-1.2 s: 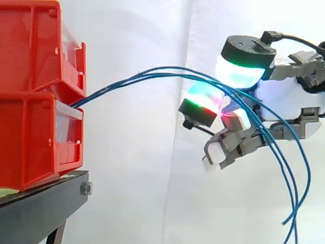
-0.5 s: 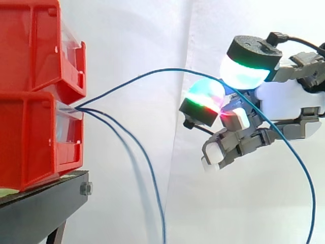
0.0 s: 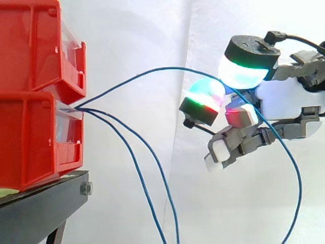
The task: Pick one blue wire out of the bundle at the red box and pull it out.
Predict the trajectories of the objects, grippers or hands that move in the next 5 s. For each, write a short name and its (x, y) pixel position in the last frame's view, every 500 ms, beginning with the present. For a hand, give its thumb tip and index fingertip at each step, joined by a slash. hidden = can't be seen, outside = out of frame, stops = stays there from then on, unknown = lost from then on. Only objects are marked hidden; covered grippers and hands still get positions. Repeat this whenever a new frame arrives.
blue wire: (136, 164) (133, 163) (130, 163) stops
robot hand with glowing fingertips: (235, 84)/(213, 85) (238, 90)/(216, 88) (241, 95)/(219, 91) (243, 97)/(220, 91) (243, 97)/(221, 90) (242, 95)/(219, 88) stops

